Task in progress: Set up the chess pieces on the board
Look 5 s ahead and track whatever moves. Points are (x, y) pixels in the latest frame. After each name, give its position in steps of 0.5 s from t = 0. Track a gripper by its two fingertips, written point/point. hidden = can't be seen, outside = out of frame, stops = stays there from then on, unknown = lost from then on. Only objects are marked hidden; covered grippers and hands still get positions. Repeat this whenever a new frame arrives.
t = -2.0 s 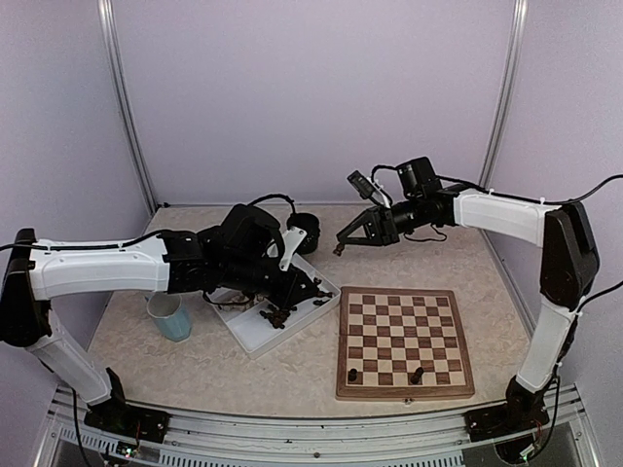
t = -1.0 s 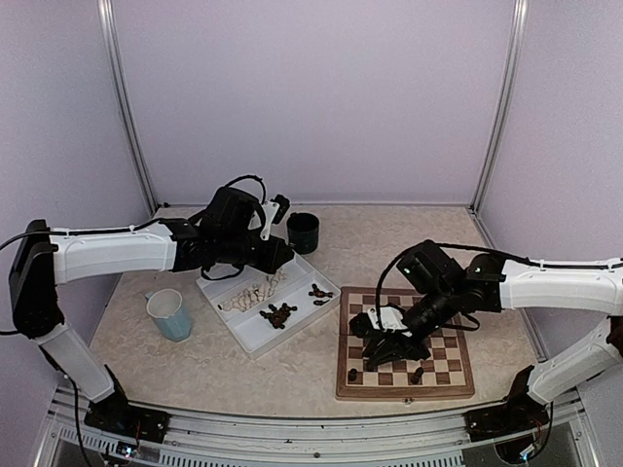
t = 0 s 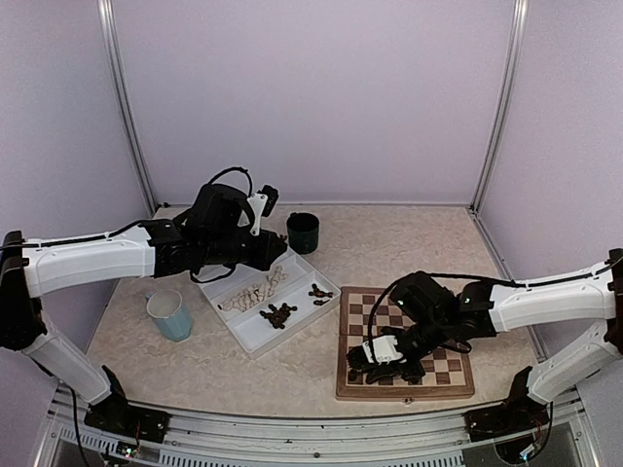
dark chess pawn: (283, 238) (281, 244) (285, 249) hidden hidden hidden hidden (352, 273) (352, 272) (356, 271) (359, 269)
robot's left gripper: (282, 246)/(285, 247) (280, 252)/(283, 253) (283, 258)/(286, 259) (315, 298)/(316, 299) (330, 323)/(331, 324) (334, 329)/(335, 330) (311, 295)/(318, 301) (330, 265)/(342, 276) (345, 262)/(354, 270) (354, 269)/(359, 274) (356, 264)/(358, 266)
robot's right gripper: (367, 380)/(365, 374) (366, 381)/(364, 375) (369, 384)/(363, 366) (345, 306)/(342, 283) (341, 330)/(332, 306) (337, 326)/(335, 320) (346, 301)/(345, 295) (352, 282)/(350, 278) (352, 283)/(350, 279) (353, 284)/(351, 280) (377, 291)/(370, 264)

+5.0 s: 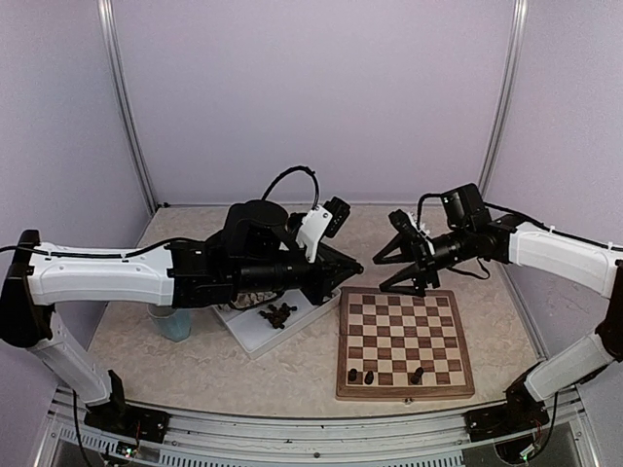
dark chess pawn: (359, 269) hidden (355, 354) (355, 357) hidden hidden (356, 365) stops
robot's left gripper: (354, 264)/(357, 267) (349, 321)/(351, 324) (358, 346)/(359, 349) (357, 356)/(359, 360) (358, 361)/(361, 365) (358, 359)/(362, 367) (358, 355)/(363, 365) (332, 313)/(341, 323) (269, 281)/(279, 284) (299, 282)/(306, 287) (306, 290)/(312, 295)
robot's right gripper: (381, 287)/(375, 261) (400, 267)/(405, 241) (401, 268)/(407, 243) (401, 269)/(407, 243) (402, 269)/(407, 243) (402, 269)/(407, 243) (402, 269)/(407, 243) (401, 269)/(406, 245) (376, 263)/(378, 249) (367, 274)/(369, 262) (368, 279)/(370, 267)

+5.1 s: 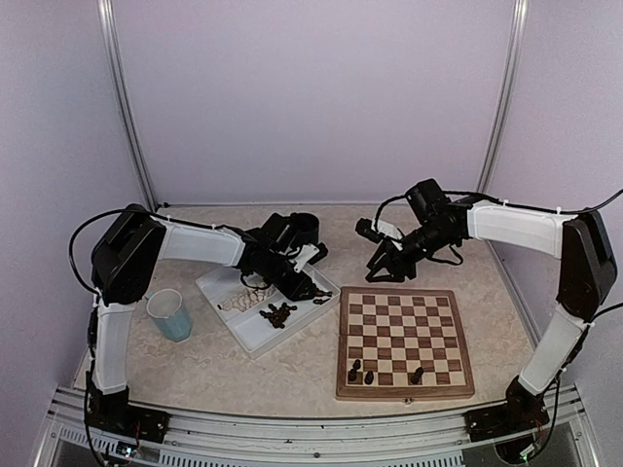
dark chess pawn: (326, 295) (324, 298) (324, 273) (325, 258) (326, 253) (326, 251) (346, 262) (401, 301) (455, 340) (458, 360) (455, 370)
dark chess pawn: (319, 303) (318, 303) (316, 280) (320, 267) (323, 263) (322, 263) (317, 264) (310, 272) (302, 279) stops
dark chess pawn: (315, 290) (314, 294) (315, 273) (318, 262) (321, 257) (321, 257) (319, 260) (312, 267) (305, 274) stops
robot's left gripper: (307, 291)/(313, 296) (310, 295)/(312, 297) (305, 273)/(307, 274) (308, 267)/(310, 268) (312, 261)/(314, 262) (313, 262)/(315, 263) (308, 267)/(310, 268) (299, 276)/(300, 277) (296, 277)/(298, 278) stops
robot's right gripper: (368, 279)/(370, 268) (368, 283)/(369, 271) (361, 275)/(362, 264) (336, 258)/(338, 257) (332, 253)/(333, 255) (331, 253)/(331, 254) (342, 241)/(343, 241) (406, 272)/(407, 268) (458, 340)/(458, 335) (464, 360)/(463, 356) (460, 371)/(458, 367)

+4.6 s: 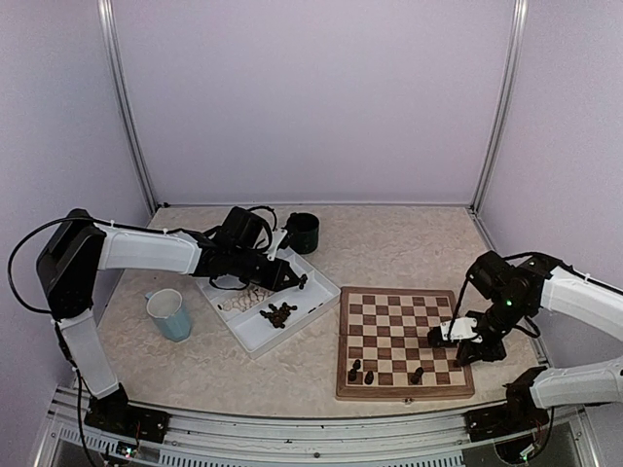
dark chess pawn: (302, 283) (300, 283) (297, 283) (297, 284) (309, 252) (341, 232) (347, 229) (350, 226) stops
dark chess pawn: (304, 278) (302, 278) (298, 278) (299, 279) (309, 247) (339, 226) (345, 224) (347, 222) (348, 222) stops
robot's left gripper: (295, 281)/(297, 282) (293, 281)/(295, 282) (290, 281)/(291, 282) (290, 282)/(292, 283) (302, 252)/(304, 252) (331, 232)/(332, 232) (337, 231)/(338, 232) (340, 229)/(341, 230) (340, 229)/(341, 229) (340, 230)/(341, 230) (345, 234)/(346, 234)
robot's right gripper: (462, 364)/(461, 360) (460, 373)/(458, 368) (461, 377)/(459, 370) (460, 366)/(454, 351) (401, 256)/(402, 247) (365, 237)/(362, 244) (355, 233)/(348, 242) (355, 234)/(349, 240) (357, 232)/(353, 236) stops

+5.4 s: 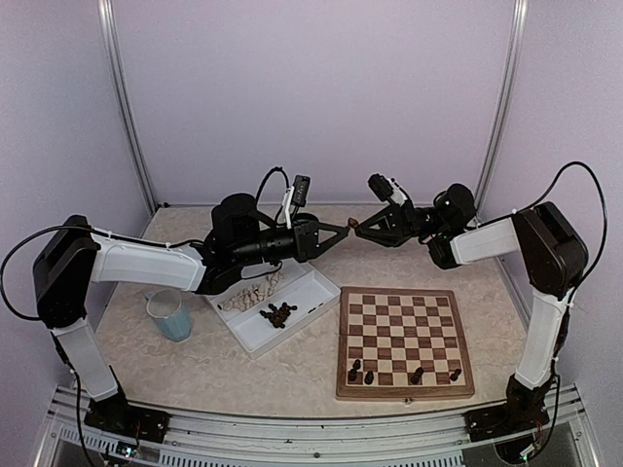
dark chess pawn: (354, 225) (356, 224) (371, 219) (392, 238) hidden hidden hidden hidden hidden hidden (455, 362)
dark chess pawn: (351, 223) (350, 224) (334, 230) (315, 227) (311, 228) (310, 231) (308, 234) (305, 239) (304, 242) stops
robot's left gripper: (345, 232)/(345, 232) (343, 233)/(344, 233) (329, 242)/(330, 242) (306, 232)/(307, 233) (302, 238)/(303, 238) (302, 239)/(303, 239) (299, 244)/(300, 245) (297, 247)/(298, 247) stops
robot's right gripper: (361, 228)/(358, 232) (362, 229)/(360, 230) (378, 224)/(377, 226) (394, 233)/(394, 232) (446, 283)/(447, 279) (464, 323)/(463, 319) (461, 342)/(460, 338) (460, 350)/(458, 347) (458, 355)/(456, 351) (461, 362)/(456, 351) (467, 362)/(458, 345)

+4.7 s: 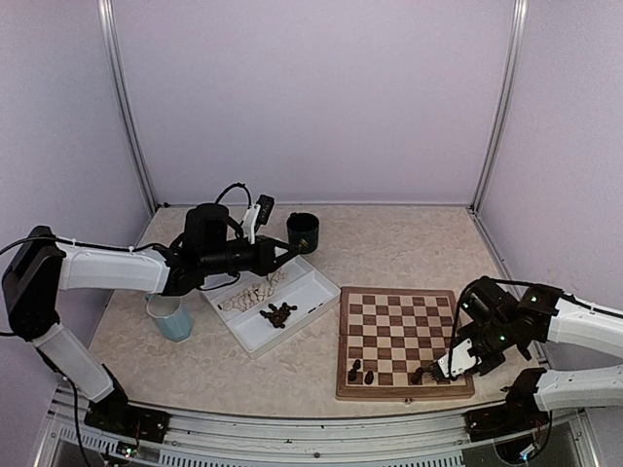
dark chess pawn: (303, 244) (301, 245) (300, 246) (299, 249) (311, 266) (325, 287) (339, 307) hidden (346, 298) (348, 290) (351, 278)
robot's left gripper: (295, 250)/(296, 251) (293, 250)/(294, 251) (292, 252)/(293, 252) (291, 255)/(292, 255) (291, 256)/(293, 256) (301, 262)/(302, 262) (332, 307)/(333, 307) (334, 317)/(335, 317) (327, 313)/(332, 313) (326, 273)/(334, 281) (344, 257)/(352, 264)
robot's right gripper: (464, 365)/(456, 351) (465, 349)/(458, 331) (453, 333)/(453, 333) (458, 355)/(458, 354) (458, 360)/(458, 358) (431, 295)/(429, 279) (360, 307)/(352, 287) (345, 321)/(338, 305) (342, 311)/(340, 306) (354, 278)/(353, 274) (355, 276)/(353, 273)

